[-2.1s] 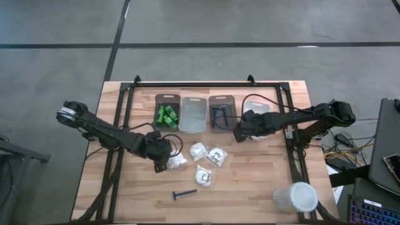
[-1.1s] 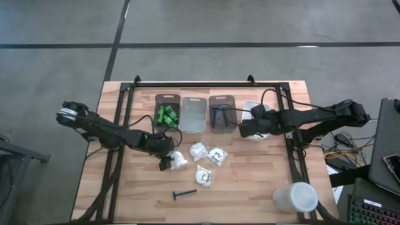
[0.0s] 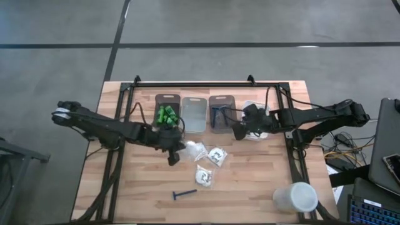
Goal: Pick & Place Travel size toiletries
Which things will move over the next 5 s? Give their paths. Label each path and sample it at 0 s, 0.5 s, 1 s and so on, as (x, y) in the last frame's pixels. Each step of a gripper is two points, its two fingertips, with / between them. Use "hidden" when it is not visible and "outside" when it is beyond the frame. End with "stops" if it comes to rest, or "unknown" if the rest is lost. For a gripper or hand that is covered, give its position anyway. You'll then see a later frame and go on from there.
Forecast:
small white plastic packet: (192, 149) (204, 126) (208, 121) (208, 119) (207, 118) (206, 117) (205, 117) (204, 119) (203, 125) (202, 127) (200, 128)
robot's left gripper: (185, 146)/(185, 146) (195, 122)/(195, 122) (198, 117)/(198, 117) (198, 116)/(198, 116) (198, 114)/(198, 114) (197, 114)/(197, 114) (195, 112)/(197, 115) (188, 116)/(192, 120) (185, 109)/(187, 114) (192, 112)/(192, 119) (192, 123)/(190, 131)
robot's right gripper: (232, 125)/(242, 119) (220, 126)/(226, 118) (216, 126)/(224, 118) (210, 125)/(216, 117) (204, 124)/(209, 119) (204, 122)/(208, 119) (206, 121)/(206, 120) (208, 121)/(208, 121) (207, 129)/(207, 128) (208, 133)/(208, 133) (205, 133)/(205, 133)

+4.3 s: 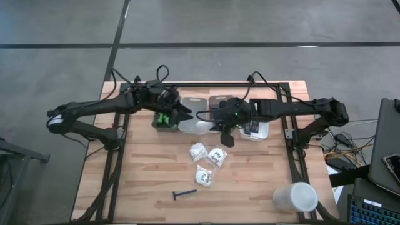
small white plastic packet: (202, 127) (200, 128) (198, 129) (197, 129) (193, 120) (190, 106) (191, 108) (193, 117) (195, 122) stops
robot's left gripper: (190, 110)/(191, 115) (192, 121)/(191, 129) (192, 125)/(190, 132) (192, 127)/(191, 128) (189, 120)/(189, 120) (183, 110)/(183, 110) (189, 110)/(190, 110) (191, 114)/(195, 115) (194, 125)/(197, 127) (183, 159)/(183, 165) (177, 174)/(176, 180)
robot's right gripper: (210, 130)/(210, 130) (205, 133)/(205, 133) (205, 133)/(205, 133) (205, 133)/(205, 133) (207, 136)/(209, 132) (220, 122)/(230, 116) (225, 124)/(235, 119) (228, 124)/(236, 119) (229, 134)/(238, 127) (229, 143)/(238, 135) (230, 147)/(238, 139)

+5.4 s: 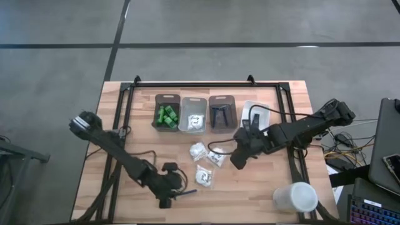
blue disposable razor: (184, 194) (184, 194) (184, 194) (184, 193) (191, 177) (200, 154) (209, 129) (215, 126) stops
robot's left gripper: (182, 188)/(181, 195) (184, 193)/(183, 200) (181, 192)/(181, 199) (181, 192)/(181, 194) (188, 182)/(188, 183) (195, 147)/(196, 149) (207, 125)/(207, 126) (210, 126)/(210, 128) (215, 128)/(215, 129) stops
robot's right gripper: (232, 153)/(239, 145) (233, 158)/(240, 147) (233, 158)/(242, 147) (234, 157)/(240, 147) (233, 158)/(237, 149) (223, 148)/(226, 139) (221, 128)/(224, 119) (216, 132)/(217, 122) (216, 131)/(217, 123) (216, 128)/(217, 124) (216, 127)/(216, 127)

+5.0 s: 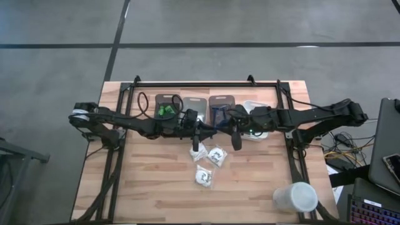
blue disposable razor: (217, 128) (216, 122) (216, 117) stops
small white plastic packet: (204, 176) (204, 176) (204, 176) (204, 176) (204, 176) (204, 176) (204, 176) (204, 176) (202, 175) (199, 160) (198, 128)
robot's left gripper: (214, 127)/(215, 130) (211, 126)/(214, 133) (197, 133)/(203, 141) (192, 137)/(197, 146) (194, 144)/(194, 156) (200, 157)/(197, 169) (203, 164)/(201, 172) (200, 167)/(198, 175) (198, 171)/(197, 174) (193, 166)/(193, 166) (188, 124)/(188, 124)
robot's right gripper: (216, 127)/(216, 127) (220, 116)/(221, 116) (223, 113)/(224, 113) (219, 113)/(222, 111) (221, 114)/(226, 108) (228, 127)/(234, 121) (228, 132)/(234, 125) stops

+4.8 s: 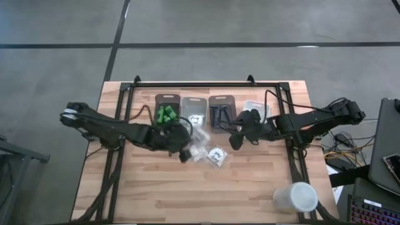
small white plastic packet: (199, 137) (195, 114) (191, 104) (193, 113) stops
robot's left gripper: (192, 139)/(193, 139) (188, 117)/(188, 117) (186, 107)/(187, 107) (190, 111)/(192, 112) (189, 111)/(193, 113) (191, 145)/(193, 151) (188, 144)/(190, 150) (188, 145)/(190, 150) (189, 142)/(191, 150) (192, 143)/(195, 152) (192, 145)/(194, 154)
robot's right gripper: (227, 129)/(232, 123) (229, 136)/(236, 129) (230, 132)/(237, 126) (231, 130)/(238, 125) (231, 134)/(238, 127) (231, 138)/(239, 131) stops

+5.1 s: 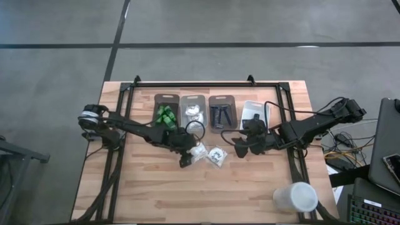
small white plastic packet: (198, 151) (198, 152) (199, 153) (200, 151) (199, 132) (190, 106) (190, 114) stops
robot's left gripper: (192, 146)/(194, 155) (190, 146)/(192, 155) (192, 149)/(194, 155) (196, 153)/(196, 154) (194, 129)/(194, 129) (186, 109)/(187, 109) (184, 116)/(190, 120) (198, 139)/(200, 148) (199, 156)/(205, 160) (204, 153)/(210, 156) (209, 154)/(215, 158)
robot's right gripper: (232, 139)/(239, 132) (232, 139)/(240, 132) (233, 138)/(240, 132) (233, 138)/(239, 132) (233, 138)/(240, 132) (232, 137)/(240, 131) (233, 136)/(239, 131) (232, 139)/(240, 133) (233, 148)/(241, 139) (234, 147)/(241, 140) (236, 145)/(242, 138)

